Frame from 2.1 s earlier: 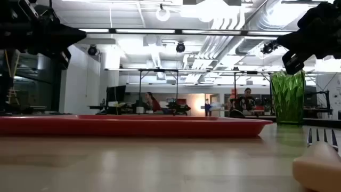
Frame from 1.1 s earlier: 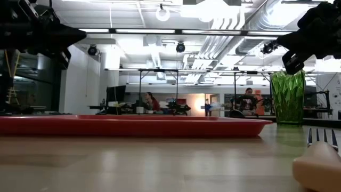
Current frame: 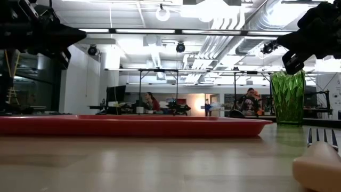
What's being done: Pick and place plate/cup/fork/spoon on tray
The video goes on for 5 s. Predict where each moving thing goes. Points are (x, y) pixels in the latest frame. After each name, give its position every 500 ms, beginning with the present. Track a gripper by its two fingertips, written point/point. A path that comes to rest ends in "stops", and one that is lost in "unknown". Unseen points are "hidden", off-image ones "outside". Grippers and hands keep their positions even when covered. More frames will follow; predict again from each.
green faceted cup: (288, 98) (288, 98) (288, 98) (288, 98) (288, 98) (288, 98) (286, 98) (285, 98) (285, 98) (285, 97) (243, 64)
robot's right gripper: (277, 42)/(277, 42) (277, 42)/(277, 42) (270, 30)/(270, 30) outside (266, 35)/(286, 40) (289, 72)/(316, 70) (289, 92)/(317, 92) (290, 92)/(316, 93) (292, 87)/(311, 88) (300, 88)/(302, 88) (249, 48)/(249, 48)

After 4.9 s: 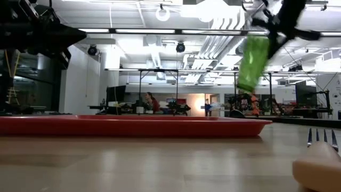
green faceted cup: (253, 63) (206, 66) (198, 92) (200, 93) stops
robot's left gripper: (85, 36)/(85, 36) (85, 36)/(85, 36) (85, 36)/(85, 36) (85, 36)/(85, 36) (85, 36)/(85, 36) (85, 36)/(85, 36) (85, 36)/(85, 36) (85, 36)/(85, 36) (85, 36)/(85, 36) (85, 36)/(85, 36) (84, 23)/(84, 23)
robot's right gripper: (265, 57)/(265, 58) (219, 64)/(219, 64) (208, 84)/(208, 84) (208, 84)/(209, 84) (207, 84)/(210, 84) (201, 81)/(212, 82) (200, 65)/(209, 66) (249, 48)/(257, 48) (252, 16)/(256, 32) outside outside

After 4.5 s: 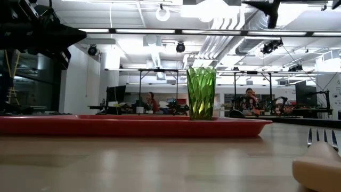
robot's left gripper: (85, 36)/(85, 36) (84, 23)/(84, 23) (88, 24)/(88, 24) (99, 19)/(100, 5) (97, 41)/(107, 35) (69, 75)/(80, 76) (63, 99)/(73, 103) (67, 106)/(79, 110) (65, 112)/(75, 115) (71, 115)/(72, 115) (80, 99)/(80, 99)
robot's right gripper: outside outside outside outside outside outside/(229, 1) outside/(229, 7) stops

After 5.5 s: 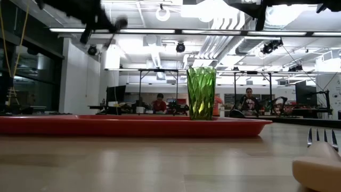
spoon: (115, 33) (144, 2) hidden hidden hidden hidden hidden hidden (104, 46) (61, 76) (49, 85)
robot's left gripper: (121, 25)/(121, 25) outside outside outside outside outside outside outside outside outside outside
robot's right gripper: outside/(228, 4) outside/(193, 2) outside/(164, 1) outside outside outside outside outside (124, 37)/(124, 37) (61, 76)/(61, 76) (54, 82)/(54, 82)

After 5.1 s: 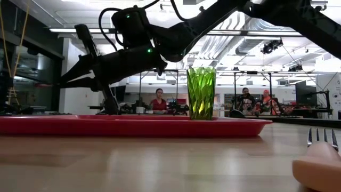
spoon: (48, 85) (48, 85) (48, 85) (47, 84) (49, 85) (52, 88) (50, 88) (51, 87) (58, 100) (58, 106) (57, 110)
robot's right gripper: (54, 85)/(54, 85) (55, 84)/(55, 84) (55, 84)/(55, 84) (55, 83)/(55, 83) (54, 83)/(54, 83) (59, 86)/(59, 86) (57, 87)/(57, 87) (57, 86)/(57, 86) (63, 99)/(63, 99) (70, 99)/(70, 99) (59, 103)/(59, 103)

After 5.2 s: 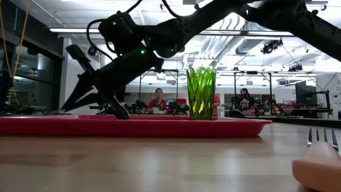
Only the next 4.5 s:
red plastic tray: (132, 126) (132, 126) (134, 126) (137, 126) stops
spoon: (56, 112) (61, 113) (73, 116) (91, 117) (99, 117) (104, 117) (104, 117) (98, 117) (94, 117) (94, 117)
robot's right gripper: (64, 109)/(64, 109) (66, 111)/(66, 111) (72, 118)/(79, 124) (93, 109)/(96, 112) (107, 114)/(107, 114) (117, 117)/(117, 117) (110, 121)/(110, 121) (100, 116)/(100, 116) (73, 113)/(73, 113) (63, 110)/(63, 110)

